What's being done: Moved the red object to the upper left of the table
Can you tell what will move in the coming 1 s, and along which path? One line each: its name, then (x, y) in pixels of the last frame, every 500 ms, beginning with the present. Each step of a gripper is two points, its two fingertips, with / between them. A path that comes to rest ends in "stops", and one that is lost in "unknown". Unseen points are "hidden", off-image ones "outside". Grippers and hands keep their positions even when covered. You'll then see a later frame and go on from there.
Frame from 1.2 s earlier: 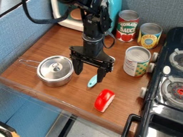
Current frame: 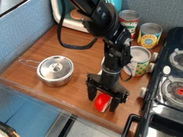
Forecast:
red and white toy sushi: (105, 100) (103, 80) (99, 52)
black robot gripper: (91, 100)/(112, 111) (93, 84)/(108, 90) (91, 57)/(105, 60)

